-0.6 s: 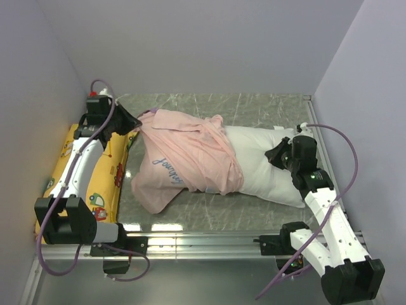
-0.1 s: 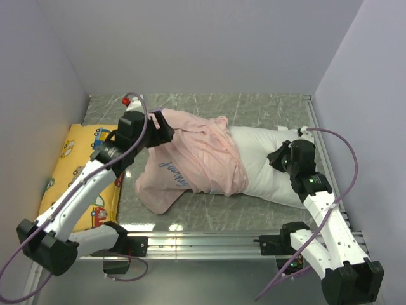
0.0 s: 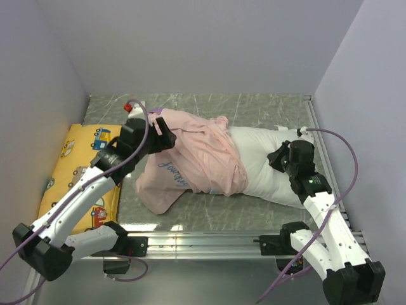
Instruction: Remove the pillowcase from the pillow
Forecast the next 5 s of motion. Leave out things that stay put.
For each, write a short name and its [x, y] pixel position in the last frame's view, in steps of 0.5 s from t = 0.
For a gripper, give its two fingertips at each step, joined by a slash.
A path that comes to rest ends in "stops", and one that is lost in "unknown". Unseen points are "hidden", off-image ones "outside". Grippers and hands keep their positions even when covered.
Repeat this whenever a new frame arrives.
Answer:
pink pillowcase: [190, 158] [189, 160] [187, 161] [178, 159] [170, 157] [173, 153] [180, 135] [182, 136] [183, 136] [174, 147] [176, 154]
robot's left gripper: [158, 140]/[175, 136] [174, 161]/[176, 160] [173, 161]/[173, 161] [130, 142]/[130, 142] [138, 152]/[138, 152] [151, 146]/[152, 145] [147, 137]/[164, 132] [154, 164]/[166, 159] [151, 152]/[151, 152] [126, 155]/[126, 155] [140, 153]/[140, 153]
robot's right gripper: [270, 156]/[270, 156] [267, 156]/[273, 159] [238, 159]/[256, 160] [258, 148]/[258, 148] [236, 153]/[253, 154] [219, 168]/[224, 167] [222, 154]/[222, 154] [225, 152]/[225, 152] [234, 149]/[234, 149] [250, 148]/[252, 148] [214, 169]/[234, 159]

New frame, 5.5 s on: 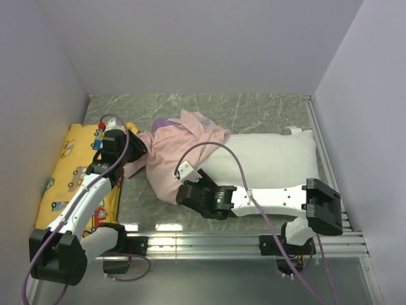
pink pillowcase: [178, 154] [183, 146] [179, 148] [188, 152] [191, 156] [183, 151] [181, 151] [180, 160] [173, 164] [176, 168] [174, 169]
white pillow: [240, 168] [245, 161] [245, 161] [254, 161] [260, 162] [258, 162] [259, 162] [264, 165] [248, 174] [253, 156] [249, 156]
robot's left gripper: [142, 149]/[148, 145] [154, 151]/[170, 147] [182, 170]/[191, 170] [154, 157]/[154, 157] [175, 165]/[189, 164] [199, 171]/[212, 171] [182, 165]/[182, 165] [154, 154]/[154, 154] [157, 146]/[157, 146] [162, 147]/[162, 147] [152, 136]/[158, 133]
robot's right gripper: [197, 189]/[207, 180] [208, 165]/[208, 165] [207, 168]/[207, 168] [223, 164]/[223, 164] [226, 165]/[226, 165] [222, 165]/[222, 165] [222, 165]/[222, 165] [235, 164]/[235, 164] [241, 166]/[241, 166] [260, 130]/[260, 130] [220, 138]/[220, 138]

